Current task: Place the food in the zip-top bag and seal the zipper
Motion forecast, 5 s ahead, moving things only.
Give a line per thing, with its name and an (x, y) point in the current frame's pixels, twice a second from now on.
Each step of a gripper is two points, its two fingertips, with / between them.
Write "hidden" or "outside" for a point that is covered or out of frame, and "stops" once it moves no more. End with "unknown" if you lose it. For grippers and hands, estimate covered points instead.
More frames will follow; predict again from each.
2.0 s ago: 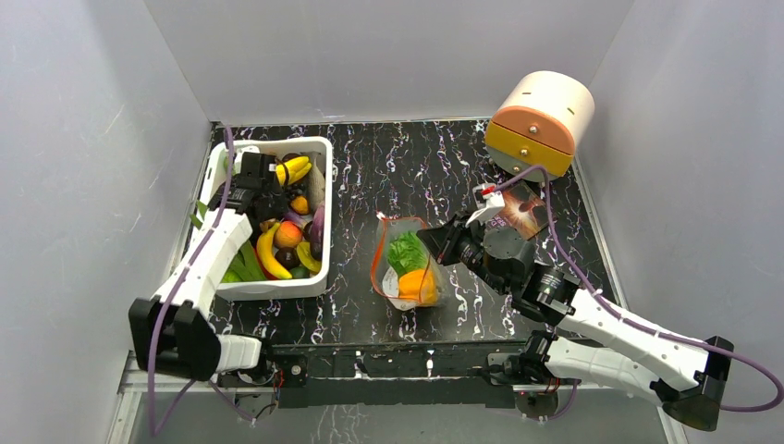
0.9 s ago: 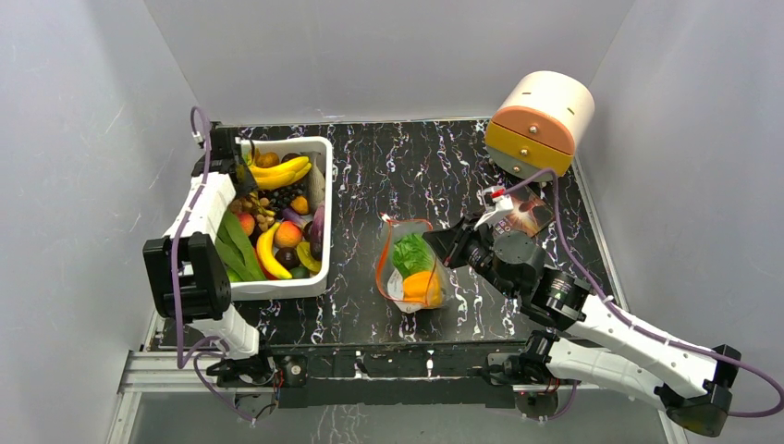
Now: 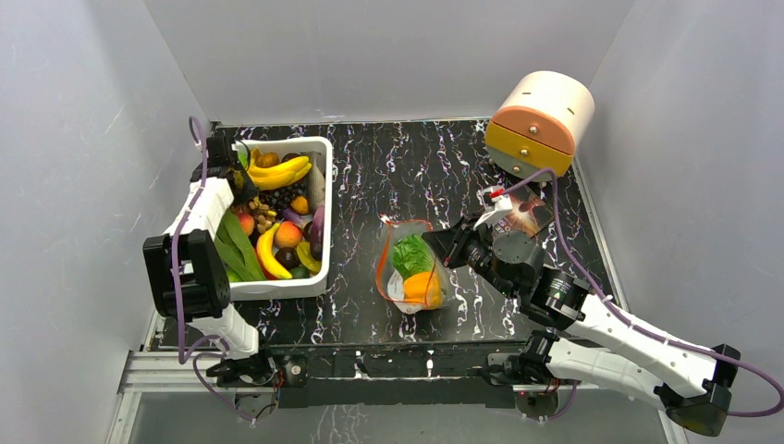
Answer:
clear zip-top bag with orange zipper: (410, 264) (410, 264) (409, 259) (405, 251) (397, 239) (388, 237) (378, 238) (375, 241) stops
bunch of small brown longans: (260, 212) (259, 212) (289, 220) (312, 236) (327, 263) (339, 266) (351, 263) (358, 253) (362, 245) (364, 244) (370, 254)
green lettuce leaf: (412, 255) (412, 255) (409, 251) (404, 244) (395, 232) (386, 228) (379, 227) (380, 231) stops
orange bell pepper: (421, 288) (421, 288) (418, 285) (414, 277) (407, 263) (398, 259) (389, 258) (384, 264) (380, 268) stops
robot's left gripper: (248, 199)/(250, 197) (250, 188)/(252, 187) (282, 188)/(283, 187) (323, 211)/(324, 211) (348, 239)/(348, 239) (359, 242)/(359, 242) (371, 237)/(372, 236) (372, 225)/(373, 225) (372, 225)/(376, 221) (348, 216)/(367, 208) (330, 232)/(345, 229)
robot's right gripper: (424, 234)/(424, 234) (425, 233)/(425, 233) (423, 227)/(423, 227) (414, 217)/(414, 217) (406, 204)/(406, 204) (393, 197)/(393, 197) (380, 204)/(380, 204) (377, 215)/(377, 215) (375, 215)/(375, 215) (381, 213)/(381, 213) (384, 212)/(384, 212)

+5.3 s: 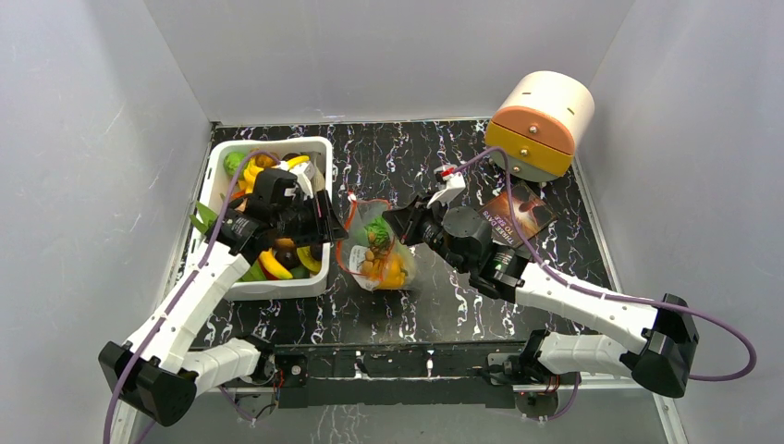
clear zip-top bag with orange zipper: (379, 245) (380, 245) (385, 239) (392, 234) (395, 234) (393, 239) (395, 246) (402, 251) stops
bunch of small brown longans: (374, 260) (376, 261) (387, 252) (391, 253) (392, 255) (389, 259) (391, 264) (400, 270) stops
green lettuce leaf: (379, 234) (379, 234) (382, 230) (388, 226) (391, 226) (392, 228) (395, 233) (401, 239) stops
orange bell pepper: (388, 271) (391, 271) (394, 266) (401, 263) (404, 263) (403, 267) (406, 272) (415, 276) stops
robot's left gripper: (333, 238)/(346, 235) (350, 237)/(355, 236) (368, 218)/(368, 218) (369, 213)/(369, 213) (366, 219)/(370, 218) (341, 203)/(364, 201) (306, 203)/(328, 199) (304, 221)/(319, 217) (309, 231)/(324, 227) (312, 236)/(323, 232) (307, 229)/(318, 226)
robot's right gripper: (385, 212)/(385, 212) (386, 212)/(386, 212) (393, 216)/(393, 216) (402, 212)/(402, 212) (405, 212)/(405, 212) (408, 215)/(408, 215) (412, 215)/(412, 215) stops

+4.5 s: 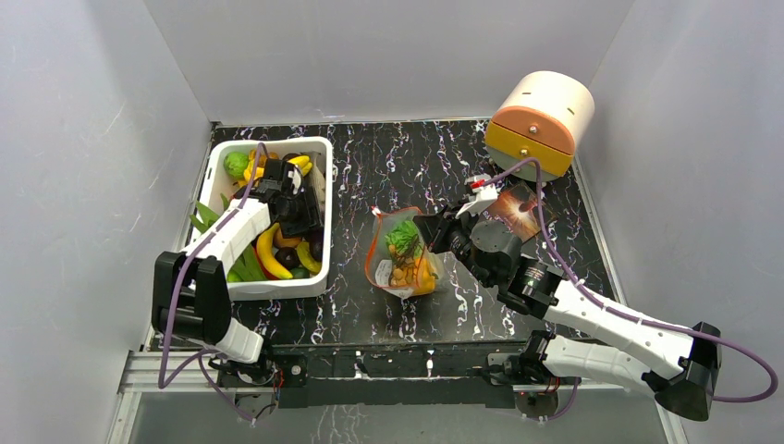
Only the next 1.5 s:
purple eggplant: (316, 228) (314, 230) (308, 213) (320, 198)
robot's left gripper: (310, 234)/(325, 230) (310, 236)/(321, 233) (305, 211)/(316, 208) (322, 189)/(331, 186)

